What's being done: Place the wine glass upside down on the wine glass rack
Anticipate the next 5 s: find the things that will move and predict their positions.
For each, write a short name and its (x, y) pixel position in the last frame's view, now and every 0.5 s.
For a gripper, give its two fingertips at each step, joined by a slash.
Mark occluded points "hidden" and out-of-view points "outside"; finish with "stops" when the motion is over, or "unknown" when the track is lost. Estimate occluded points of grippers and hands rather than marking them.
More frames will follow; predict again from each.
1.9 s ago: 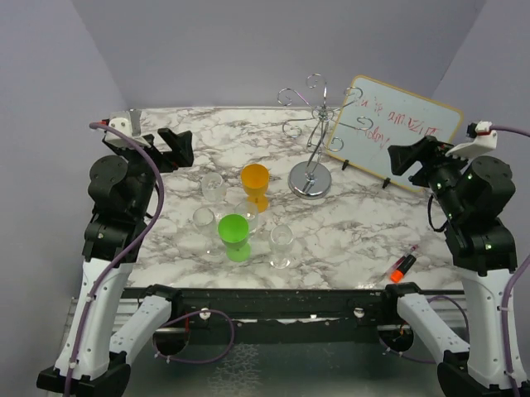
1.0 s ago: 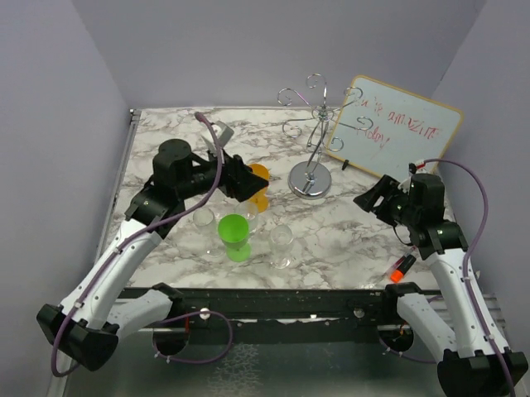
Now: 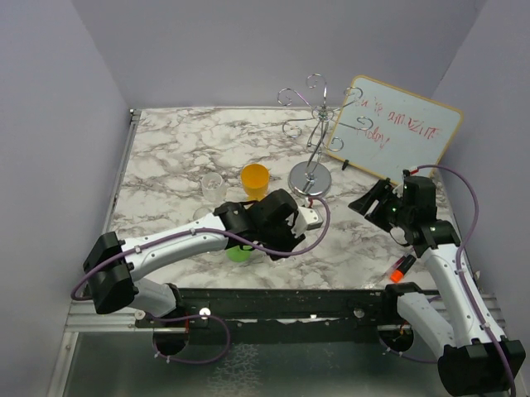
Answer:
clear wine glass: hidden hidden hidden (278, 241) (289, 230) (306, 218) (315, 210) (320, 211) (326, 211) (328, 210) (332, 208)
robot's left gripper: (287, 250)/(290, 256) (290, 240)/(294, 250) (284, 227)/(293, 245) (283, 237)/(287, 245) (286, 242)/(286, 242) (315, 228)/(315, 228) (325, 213)/(326, 213) (331, 216)/(331, 216) (337, 218)/(337, 219) (338, 218)/(338, 218) (325, 211)/(342, 228)
robot's right gripper: (351, 205)/(365, 216) (350, 204)/(365, 215) (350, 205)/(364, 216) (350, 206)/(364, 217) (347, 205)/(360, 217) (341, 212)/(342, 226) (340, 206)/(339, 225) (341, 200)/(339, 216) (341, 204)/(339, 211) (339, 204)/(338, 208) (341, 202)/(341, 202)

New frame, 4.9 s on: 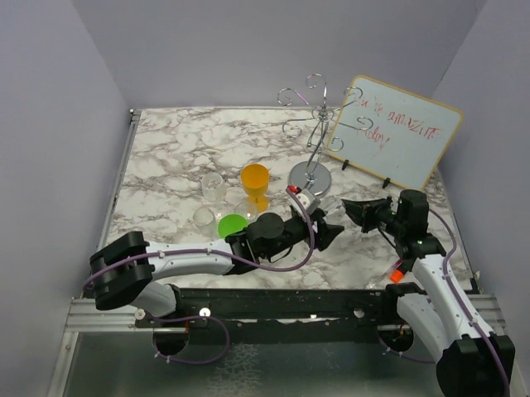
clear wine glass: (330, 210) (340, 200) (358, 178) (349, 167) (341, 162) (337, 160) (332, 159) (324, 163) (320, 165) (325, 162) (325, 161)
robot's left gripper: (330, 212)/(344, 226) (304, 199)/(329, 215) (285, 194)/(314, 210) (272, 170)/(305, 185) (261, 165)/(296, 175) (260, 168)/(295, 178) (261, 171)/(296, 180) (262, 172)/(296, 181) (262, 172)/(297, 182) (263, 172)/(297, 182) (266, 175)/(300, 187)
robot's right gripper: (340, 204)/(340, 204) (350, 186)/(351, 186) (364, 167)/(364, 167) (353, 159)/(353, 159) (342, 152)/(343, 152) (341, 146)/(341, 145) (334, 146)/(334, 146) (325, 154)/(325, 154) (323, 159)/(323, 158) (331, 155)/(331, 155) (328, 159)/(339, 150)

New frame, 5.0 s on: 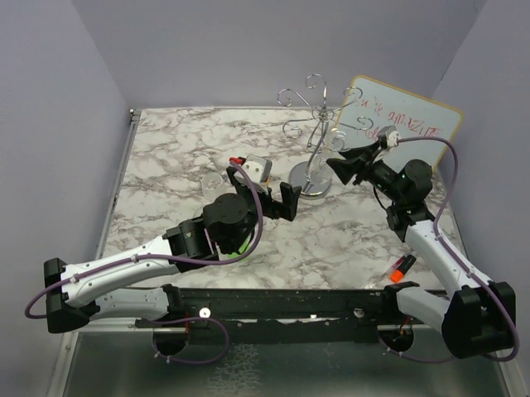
green wine glass: (235, 237) (235, 237) (235, 237) (235, 238) (246, 234) (279, 217) (306, 202) (318, 205) (327, 211) (331, 213) (335, 215)
robot's left gripper: (266, 175)/(300, 187) (253, 184)/(287, 198) (244, 220)/(266, 227) (244, 231)/(254, 234) (255, 242)/(255, 242) (290, 227)/(290, 227) (308, 205)/(308, 205) (323, 210)/(323, 210) (332, 218)/(332, 218) (338, 221)/(338, 221) (325, 214)/(345, 232)
robot's right gripper: (328, 159)/(339, 150) (338, 172)/(352, 164) (344, 185)/(357, 182) (344, 192)/(356, 190) (347, 191)/(360, 191) (357, 192)/(363, 196) (349, 197)/(348, 211) (339, 201)/(336, 217) (337, 210)/(334, 220) (336, 209)/(334, 214) (340, 209)/(340, 210)

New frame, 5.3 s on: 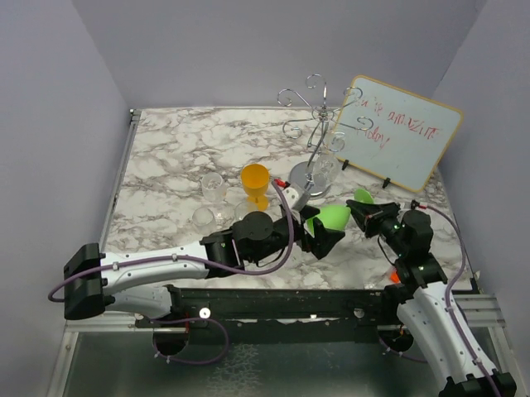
green wine glass: (337, 214) (346, 216) (350, 211) (351, 209) (347, 209) (326, 200) (285, 168) (243, 117) (259, 124) (279, 126) (292, 112)
robot's left gripper: (321, 212)/(345, 233) (328, 185)/(351, 199) (333, 187)/(351, 184) (344, 188)/(354, 182) (355, 193)/(356, 192) (345, 195)/(345, 195) (274, 161)/(274, 161) (243, 108)/(243, 108) (264, 114)/(264, 114) (283, 114)/(283, 114) (293, 97)/(293, 97)
robot's right gripper: (348, 203)/(348, 204) (359, 194)/(359, 194) (353, 196)/(353, 195) (353, 195)/(353, 194) (348, 199)/(348, 198) (340, 213)/(353, 191) (342, 223)/(352, 200) (358, 199)/(370, 192) (367, 197)/(377, 193) (374, 198)/(385, 196) (368, 197)/(379, 196)

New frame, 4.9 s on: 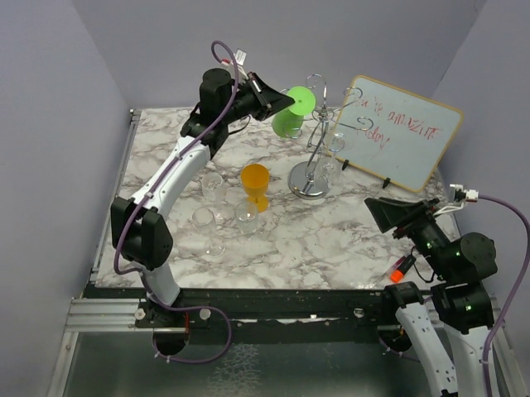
green wine glass: (292, 113) (288, 105) (280, 111) (278, 117) (282, 119) stops
robot's left gripper: (292, 99)/(292, 99) (290, 89)/(290, 89) (275, 92)/(275, 92) (275, 106)/(275, 105) (261, 124)/(271, 113) (232, 153)/(250, 150) (260, 177)/(279, 182) (258, 176)/(275, 179) (264, 174)/(277, 176) (267, 178)/(273, 179) (272, 178)/(272, 178)
robot's right gripper: (368, 197)/(379, 197) (370, 197)/(381, 195) (377, 199)/(388, 197) (376, 198)/(387, 198) (373, 193)/(384, 196) (369, 200)/(381, 205) (364, 204)/(376, 211) (362, 206)/(373, 212) (361, 205)/(371, 211) stops

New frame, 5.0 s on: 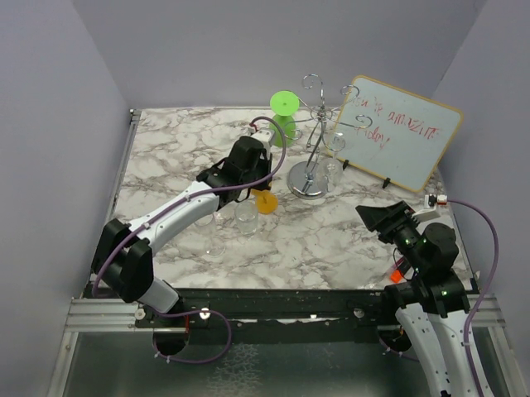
orange wine glass: (259, 187) (277, 202) (302, 218) (322, 221) (330, 219) (333, 215) (331, 210) (333, 209) (344, 205) (354, 203) (354, 198)
robot's left gripper: (272, 178)/(272, 178) (283, 191)/(283, 191) (303, 221)/(303, 221) (325, 220)/(325, 220) (334, 224)/(334, 224) (336, 222)/(336, 222) (336, 220)/(336, 220) (323, 214)/(340, 230) (311, 198)/(337, 214) (344, 186)/(367, 196) (355, 178)/(377, 181)
robot's right gripper: (358, 207)/(368, 213) (359, 207)/(366, 217) (348, 222)/(349, 235) (341, 226)/(340, 238) (346, 221)/(343, 232) (345, 212)/(343, 222) (343, 207)/(341, 213) (346, 205)/(346, 205) (364, 194)/(364, 194) (368, 189)/(368, 189) (363, 187)/(363, 187)

